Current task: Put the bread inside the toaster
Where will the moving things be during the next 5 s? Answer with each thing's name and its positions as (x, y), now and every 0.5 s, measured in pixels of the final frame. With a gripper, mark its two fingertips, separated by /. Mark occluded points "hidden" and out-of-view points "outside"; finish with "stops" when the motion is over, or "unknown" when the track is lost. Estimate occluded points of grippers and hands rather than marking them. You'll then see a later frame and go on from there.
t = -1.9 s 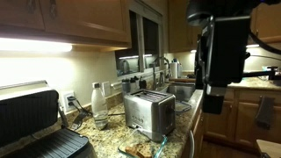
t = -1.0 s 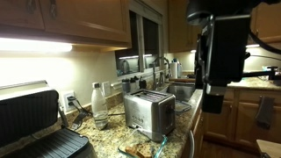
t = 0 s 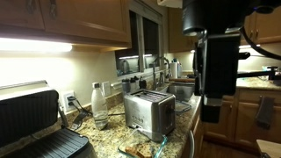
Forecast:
gripper: (199, 95)/(208, 119) (198, 104)/(205, 131) (187, 108)/(189, 135) (173, 110)/(169, 134) (163, 110)/(156, 133) (156, 111)/(148, 132) (150, 114)/(141, 135) (145, 119)/(136, 140) (144, 122)/(134, 143) (143, 125)/(133, 146) (143, 128)/(134, 149)

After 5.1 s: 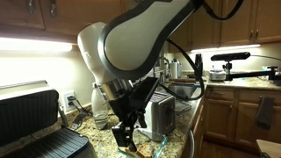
slice of brown bread: (136, 153) (136, 153) (136, 153) (136, 153) (136, 153) (136, 153) (137, 154) (138, 153) (135, 152) (132, 146) (131, 134)
gripper: (144, 129)/(134, 150) (143, 131)/(134, 152) (144, 134)/(134, 156) (142, 134)/(133, 156) (139, 135)/(129, 156) (137, 137)/(127, 156) (136, 142)/(130, 155) (134, 147)/(132, 150) (131, 146)/(129, 149) (127, 136)/(125, 139) (126, 124)/(123, 127)

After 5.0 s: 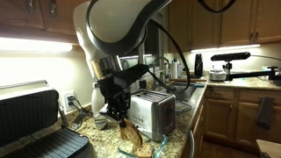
slice of brown bread: (131, 134) (134, 120) (140, 107) (147, 96) (154, 85) (162, 77) (164, 74) (161, 73) (156, 73) stops
gripper: (126, 124)/(123, 127) (128, 109)/(126, 111) (135, 95)/(133, 97) (144, 84)/(141, 86) (153, 75)/(150, 76) (161, 66)/(159, 67) (165, 64)/(162, 64) (158, 63)/(155, 63) (153, 63)/(150, 64) (155, 64)/(153, 64) (155, 62)/(153, 63)

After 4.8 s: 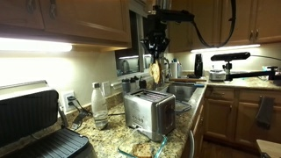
slice of brown bread: (155, 72) (155, 72) (153, 71) (150, 71) (149, 72) (149, 74) (149, 76) (149, 78) stops
gripper: (156, 62)/(153, 63) (155, 63)/(153, 63) (153, 62)/(151, 63) (149, 62)/(147, 62) (150, 64)/(148, 65) (150, 66)/(148, 66) (149, 68)/(147, 68) (149, 70)/(147, 71) stops

